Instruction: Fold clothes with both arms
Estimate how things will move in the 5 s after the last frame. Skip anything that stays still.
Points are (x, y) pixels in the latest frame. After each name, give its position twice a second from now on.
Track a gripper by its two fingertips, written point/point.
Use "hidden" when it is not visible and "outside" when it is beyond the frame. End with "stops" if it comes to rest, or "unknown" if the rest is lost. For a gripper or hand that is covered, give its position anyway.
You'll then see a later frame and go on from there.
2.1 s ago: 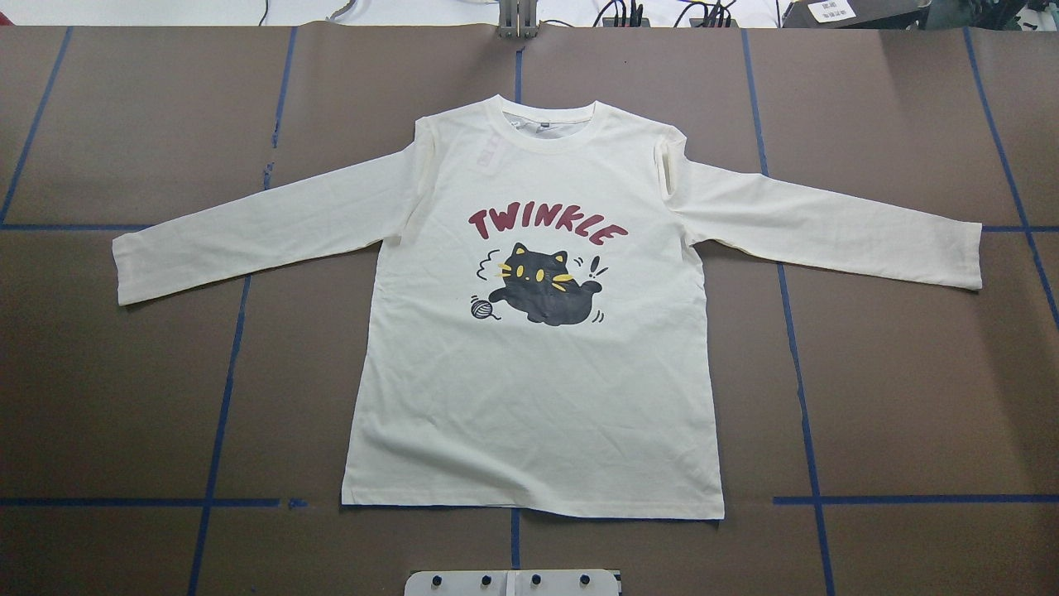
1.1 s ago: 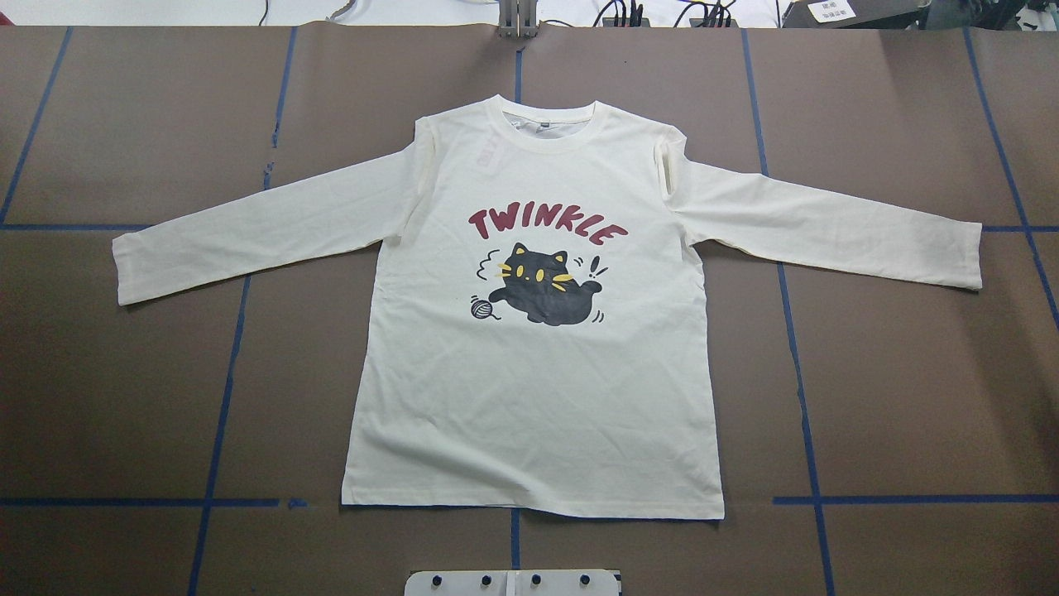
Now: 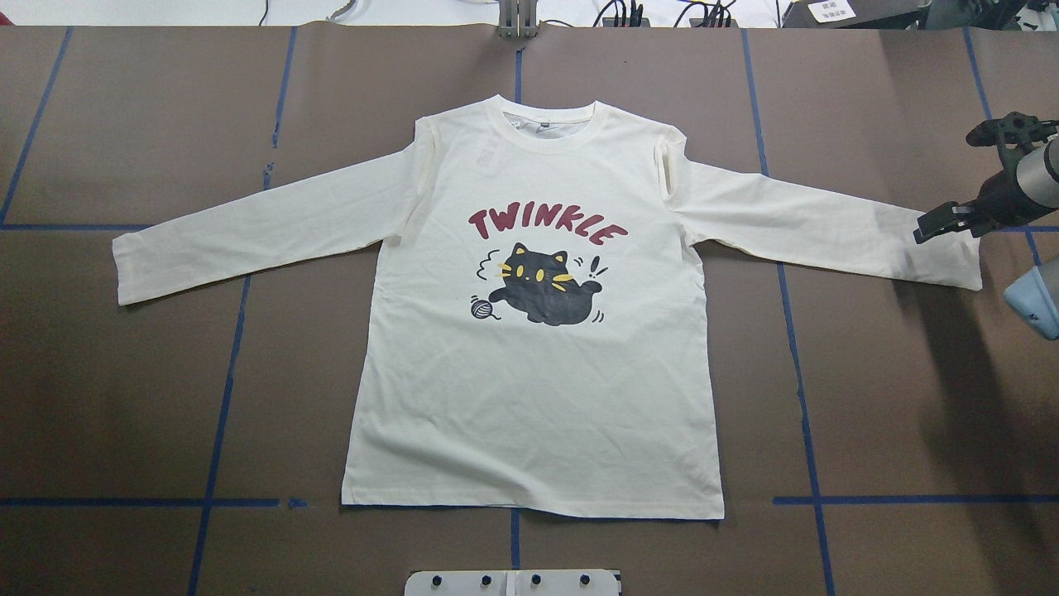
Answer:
cream long-sleeve cat shirt: (539, 303) (539, 303) (539, 303) (539, 303) (539, 303) (539, 303) (534, 303) (529, 303) (516, 303) (502, 306) (500, 308)
robot's right gripper: (918, 238)/(971, 232) (944, 241)/(997, 238) (948, 245)/(1001, 242) (949, 249)/(1003, 247) (952, 253)/(991, 252) (962, 254)/(963, 254) (930, 234)/(931, 234) (821, 160)/(822, 160) (652, 73)/(653, 74) (451, 131)/(452, 131) (388, 153)/(390, 154)

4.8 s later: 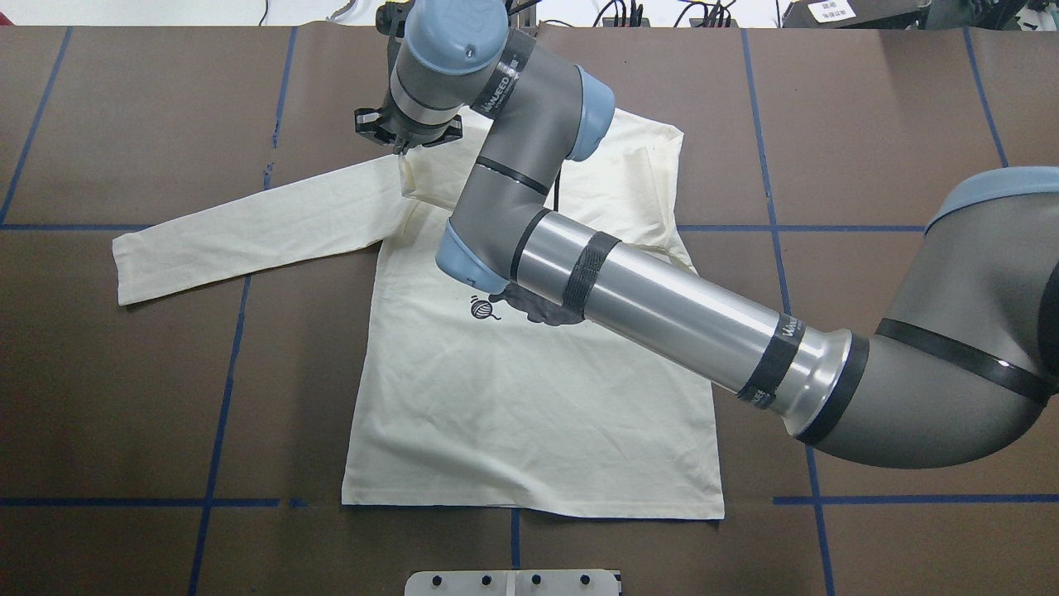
robot's left gripper: outside outside outside outside outside (12, 226)/(74, 216) (73, 261)/(133, 248) (82, 262)/(141, 249) (86, 265)/(145, 252) (93, 267)/(149, 255) (107, 266)/(140, 259)
robot's right gripper: (401, 148)/(403, 148) (382, 160)/(384, 160) (365, 187)/(366, 187) (365, 208)/(397, 209) (387, 174)/(452, 187) (575, 160)/(637, 163) (695, 157)/(759, 155) (706, 161)/(770, 161) stops

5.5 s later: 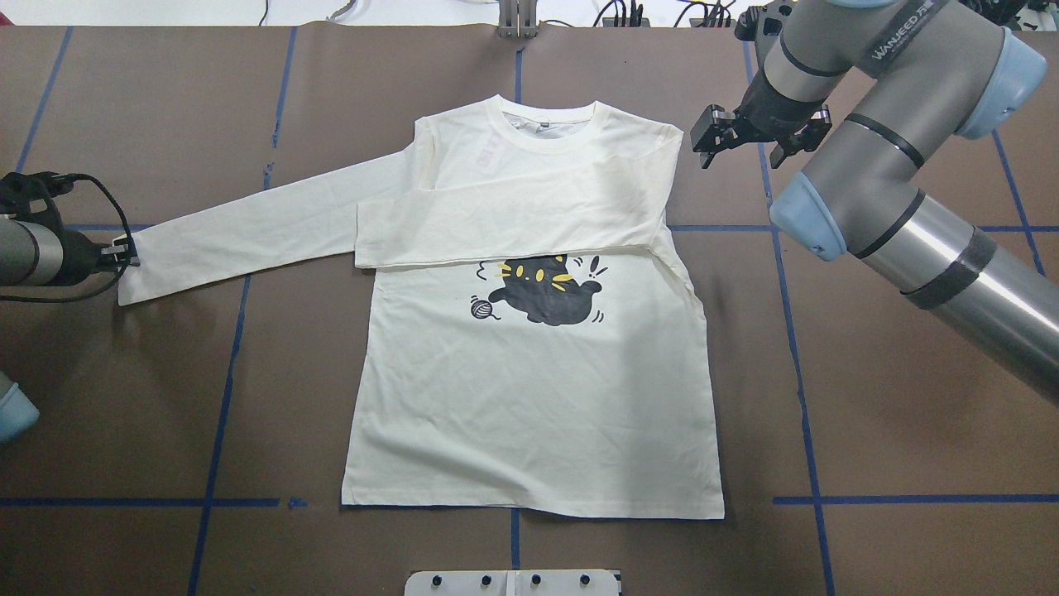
cream long-sleeve cat shirt: (498, 310) (498, 310) (500, 310) (510, 310) (521, 311) (532, 313) stops
robot's left gripper: (111, 265)/(138, 259) (126, 262)/(127, 261) (142, 265)/(143, 265) (189, 241)/(190, 241) (302, 180)/(303, 180) (459, 98)/(460, 97) (612, 111)/(613, 110) (658, 168)/(670, 155) (638, 211)/(687, 173) (526, 234)/(586, 211) (359, 277)/(427, 271)
robot's right gripper: (705, 164)/(768, 164) (706, 165)/(770, 165) (710, 167)/(774, 167) (718, 167)/(782, 168) (800, 194)/(866, 194) (862, 221)/(929, 218) (866, 224)/(933, 221) (865, 224)/(932, 221) (853, 219)/(920, 216) (784, 246)/(847, 250) (709, 359)/(775, 368)

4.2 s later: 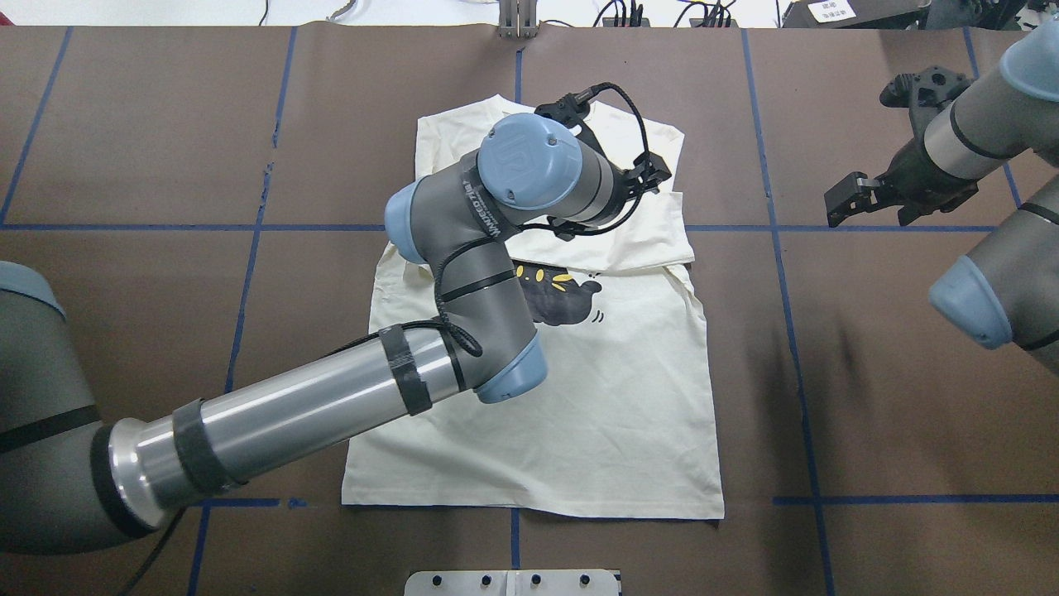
robot's left gripper: (594, 222)/(650, 188) (448, 251)/(513, 237) (304, 295)/(374, 292) (291, 303)/(363, 300) (298, 301)/(369, 298) (299, 301)/(370, 299) (300, 302)/(371, 300) (301, 302)/(372, 300) (302, 303)/(373, 301) (301, 312)/(371, 307) (317, 394)/(384, 374)
robot's right gripper: (830, 223)/(896, 221) (743, 289)/(807, 297) (694, 427)/(759, 436) (692, 500)/(755, 512) (675, 506)/(736, 517) (682, 505)/(727, 514) (694, 507)/(716, 512) (697, 499)/(718, 504) (702, 496)/(715, 499) (705, 488)/(706, 488) (701, 468)/(703, 469)

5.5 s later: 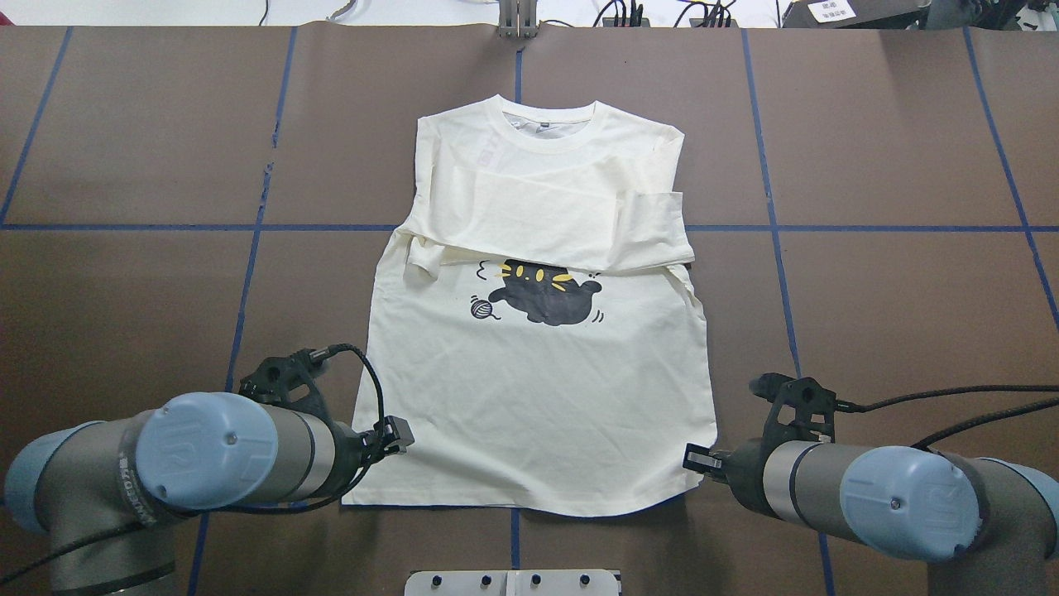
cream long-sleeve cat shirt: (538, 315) (538, 315) (538, 315) (538, 315) (538, 315) (538, 315) (538, 315) (537, 323) (538, 363) (543, 419) (540, 412)
robot's left gripper: (339, 470)/(401, 439) (340, 487)/(390, 462) (336, 488)/(379, 466) (338, 487)/(373, 470) (347, 486)/(363, 478) (345, 491)/(359, 484) (350, 489)/(350, 488) (336, 498)/(337, 497) (343, 559)/(344, 559) (307, 593)/(308, 593) (310, 568)/(311, 568)
robot's right gripper: (696, 462)/(698, 462) (694, 457)/(695, 458) (695, 451)/(696, 452) (695, 449)/(697, 449) (695, 448)/(697, 448) (696, 447)/(697, 447) (695, 446)/(696, 447) (720, 448)/(722, 449) (747, 512)/(749, 512) (777, 578)/(778, 578) (757, 543)/(759, 544)

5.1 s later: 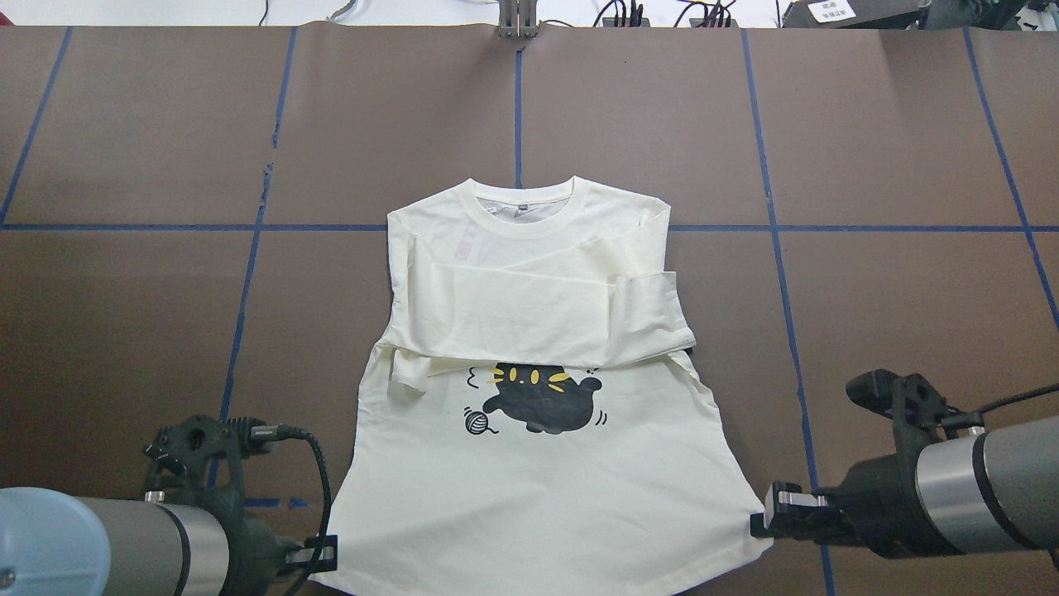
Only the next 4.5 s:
cream long-sleeve cat shirt: (539, 411) (533, 358) (523, 312) (512, 280) (520, 257) (521, 260) stops
robot's left gripper: (311, 558)/(311, 558) (286, 442)/(287, 442) (289, 295)/(290, 295) (296, 212)/(297, 212) (323, 184)/(324, 183) (334, 176)/(334, 176) (323, 176)/(351, 168) (300, 172)/(359, 156) stops
robot's right gripper: (753, 530)/(754, 530) (723, 402)/(724, 402) (716, 258)/(717, 259) (672, 162)/(673, 163) (674, 134)/(675, 135) (666, 147)/(668, 147) (663, 154)/(676, 160) (661, 178)/(712, 201) (676, 290)/(730, 305) (652, 298)/(697, 308)

